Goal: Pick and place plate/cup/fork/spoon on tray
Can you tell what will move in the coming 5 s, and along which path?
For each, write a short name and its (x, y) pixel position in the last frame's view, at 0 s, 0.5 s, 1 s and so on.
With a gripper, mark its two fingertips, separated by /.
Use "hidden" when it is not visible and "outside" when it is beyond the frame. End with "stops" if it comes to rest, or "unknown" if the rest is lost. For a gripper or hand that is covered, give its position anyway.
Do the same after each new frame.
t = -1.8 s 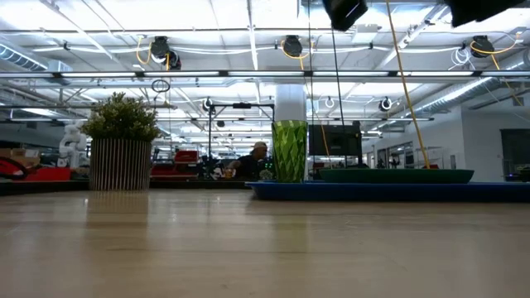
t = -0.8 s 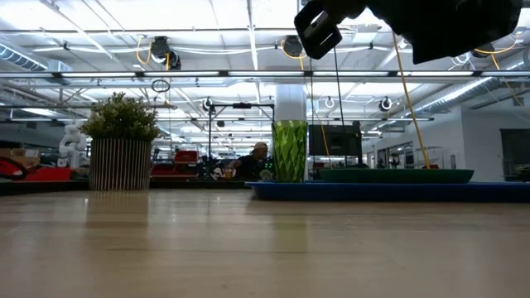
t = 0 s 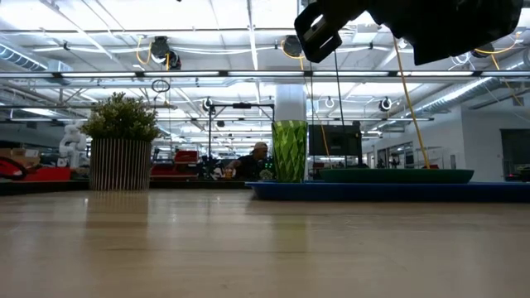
teal plastic utensil: hidden hidden hidden hidden hidden hidden (352, 7) (339, 21) (348, 21) (394, 10) (427, 2)

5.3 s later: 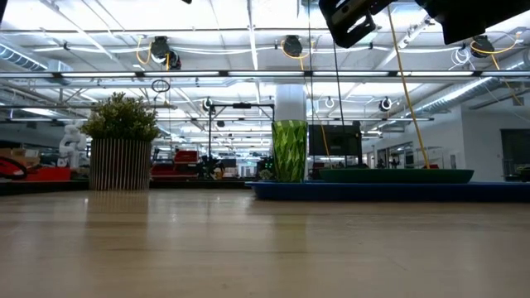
teal plastic utensil: hidden hidden hidden hidden (346, 15) (317, 40) (299, 58) (316, 63) (354, 69) (345, 74) (292, 115)
robot's left gripper: outside outside outside outside outside outside (295, 25)/(296, 25) (311, 45)/(312, 45) (355, 41)/(357, 40) (348, 38)/(349, 38) (301, 86)/(302, 85)
robot's right gripper: outside outside outside outside outside/(363, 20) outside/(399, 23) (420, 27)/(403, 38) (403, 27)/(391, 29) (402, 22)/(388, 21) (408, 37)/(393, 33) (411, 44)/(396, 40)

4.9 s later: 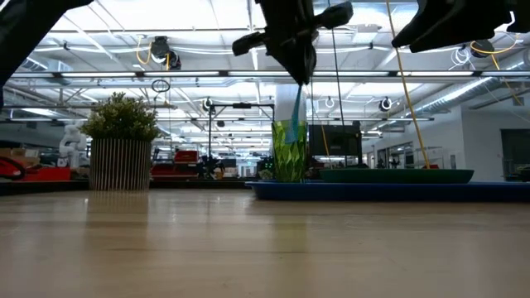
teal plastic utensil: (296, 109) (279, 136) (275, 145) (275, 156) (284, 165) (287, 173) (287, 180) hidden hidden hidden hidden
robot's left gripper: (304, 83)/(306, 83) (290, 108)/(292, 108) (283, 121)/(285, 121) (281, 131)/(283, 131) (288, 153)/(290, 153) (290, 163)/(292, 162) (290, 178)/(292, 178) (287, 183)/(289, 183) (286, 183)/(288, 183) (286, 191)/(288, 191) (283, 193)/(291, 193)
robot's right gripper: (411, 44)/(396, 40) (421, 42)/(401, 42) (423, 41)/(403, 42) (430, 39)/(406, 42) (429, 37)/(405, 40) (432, 37)/(407, 41) (442, 34)/(412, 38) (462, 29)/(423, 36) (469, 30)/(428, 39) stops

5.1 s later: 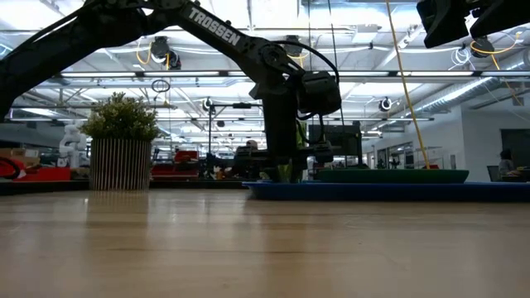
robot's left gripper: (282, 193)/(291, 193) (279, 190)/(288, 190) (277, 186)/(286, 186) (275, 186)/(284, 187) (271, 185)/(280, 186) (284, 138)/(292, 138) (281, 36)/(288, 35) (275, 49)/(280, 46) (273, 63)/(276, 59) (276, 57)/(279, 52) (264, 84)/(267, 82)
robot's right gripper: (469, 31)/(429, 41) (469, 31)/(429, 41) (469, 31)/(429, 41) (476, 28)/(433, 41) (480, 26)/(436, 40) (477, 25)/(434, 39) (445, 40)/(414, 56) (428, 43)/(409, 50) (415, 48)/(415, 48) (457, 31)/(457, 31) (468, 38)/(468, 38)

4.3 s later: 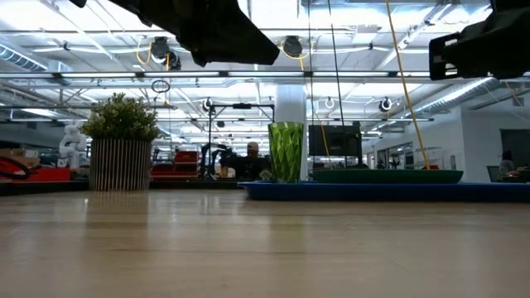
robot's left gripper: (275, 59)/(277, 54) (270, 72)/(272, 69) (247, 118)/(249, 117) (223, 88)/(225, 84) (211, 62)/(212, 59) (170, 40)/(166, 34) (145, 51)/(143, 49) (149, 76)/(148, 76) (149, 90)/(148, 90) (148, 89)/(148, 89) (139, 96)/(139, 96)
robot's right gripper: (443, 50)/(443, 50) (467, 37)/(467, 37) (465, 45)/(465, 45) (460, 38)/(460, 38) (458, 44)/(458, 44) (454, 47)/(454, 47) (446, 51)/(446, 51) (437, 56)/(437, 56) (437, 66)/(437, 66) (434, 72)/(434, 72) (433, 74)/(433, 74)

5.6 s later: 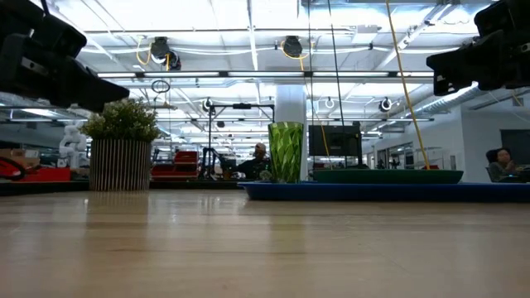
robot's left gripper: (128, 97)/(128, 96) (128, 93)/(128, 93) (127, 91)/(127, 91) (127, 77)/(127, 77) (126, 70)/(126, 69) (126, 68)/(126, 68) (123, 67)/(122, 67) (122, 69)/(121, 68) (123, 65)/(121, 64) stops

